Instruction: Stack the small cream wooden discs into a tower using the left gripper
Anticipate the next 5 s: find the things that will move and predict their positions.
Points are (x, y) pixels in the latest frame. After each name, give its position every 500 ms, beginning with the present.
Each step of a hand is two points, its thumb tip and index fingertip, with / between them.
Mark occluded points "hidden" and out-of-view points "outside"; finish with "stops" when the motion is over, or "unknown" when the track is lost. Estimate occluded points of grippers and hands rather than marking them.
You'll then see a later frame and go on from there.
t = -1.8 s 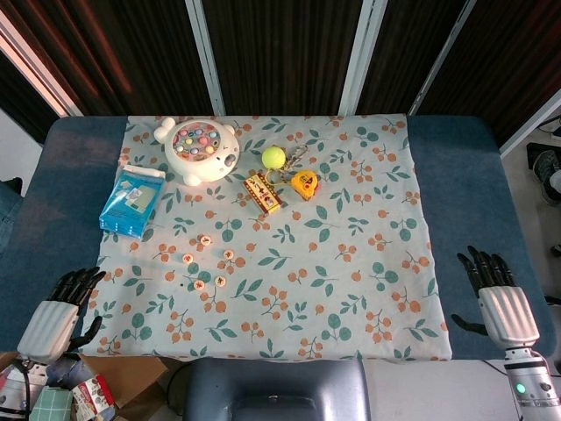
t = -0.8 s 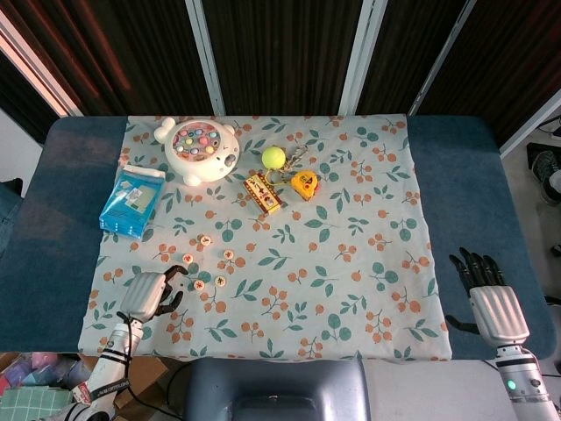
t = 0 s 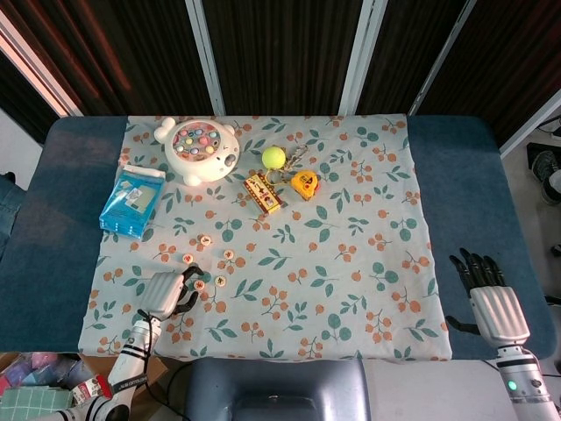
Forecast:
cream wooden disc: (199, 285) (199, 285) (200, 284) (203, 281) (213, 278) (219, 280) stops
left robot hand: (196, 293)/(202, 274) (197, 292)/(203, 275) (197, 291)/(202, 278) (201, 287)/(205, 275) (211, 285)/(215, 272) (216, 287)/(220, 274) (217, 287)/(222, 272) (198, 269)/(202, 250) (186, 264)/(190, 246) (186, 265)/(189, 250) (189, 266)/(192, 254)

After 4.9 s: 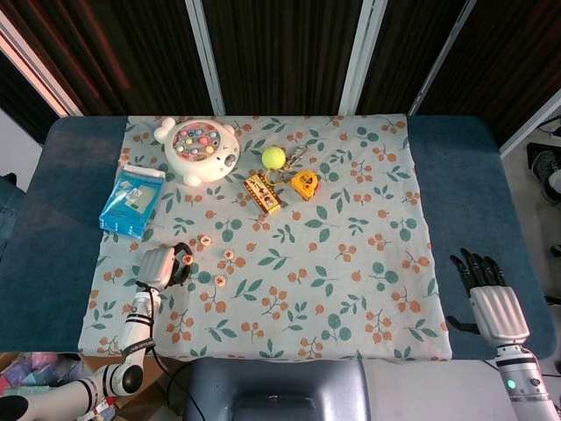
cream wooden disc: (188, 260) (193, 260) (209, 275) (213, 277) (216, 279) stops
left robot hand: (188, 267)/(191, 254) (194, 266)/(196, 253) (209, 282)/(213, 269) (212, 284)/(217, 271) (215, 286)/(220, 273) (217, 285)/(222, 273) (218, 286)/(223, 273) (211, 271)/(215, 256) (205, 251)/(208, 236) stops

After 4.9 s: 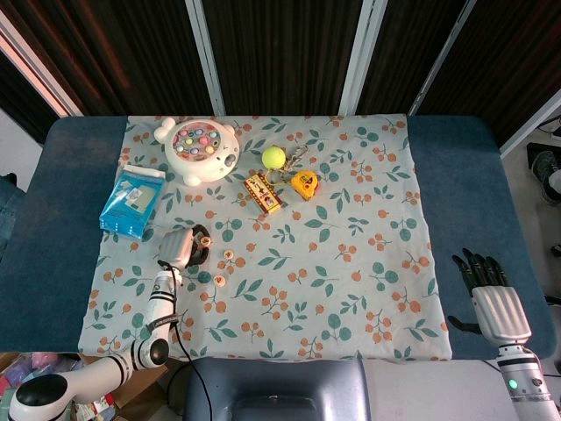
cream wooden disc: (206, 241) (207, 240) (218, 267) (218, 277) stops
left robot hand: (206, 248)/(209, 236) (209, 246)/(209, 235) (218, 274)/(223, 261) (218, 283)/(222, 271) (217, 286)/(222, 274) (218, 286)/(224, 273) (216, 275)/(222, 261) (215, 257)/(218, 242) (223, 254)/(226, 239) (229, 257)/(233, 242) (229, 261)/(234, 246)

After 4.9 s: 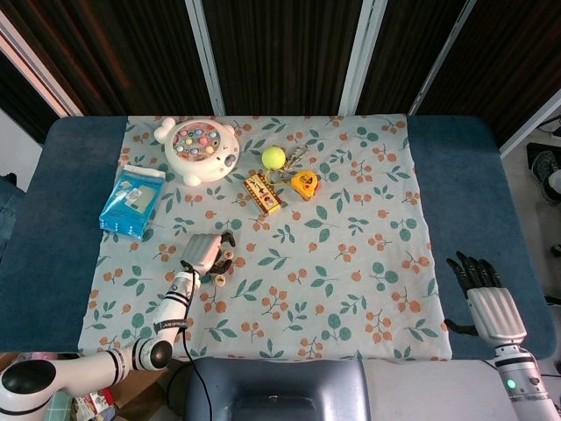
cream wooden disc: (229, 254) (229, 254) (228, 252) (226, 267) (224, 296) (222, 293) (219, 292) (208, 275) (212, 278) stops
left robot hand: (230, 261)/(234, 246) (228, 261)/(231, 248) (227, 258)/(230, 245) (225, 274)/(229, 261) (221, 303)/(226, 290) (219, 300)/(224, 287) (216, 299)/(221, 286) (208, 282)/(210, 269) (211, 284)/(215, 272) (213, 284)/(217, 270) (205, 282)/(210, 263)

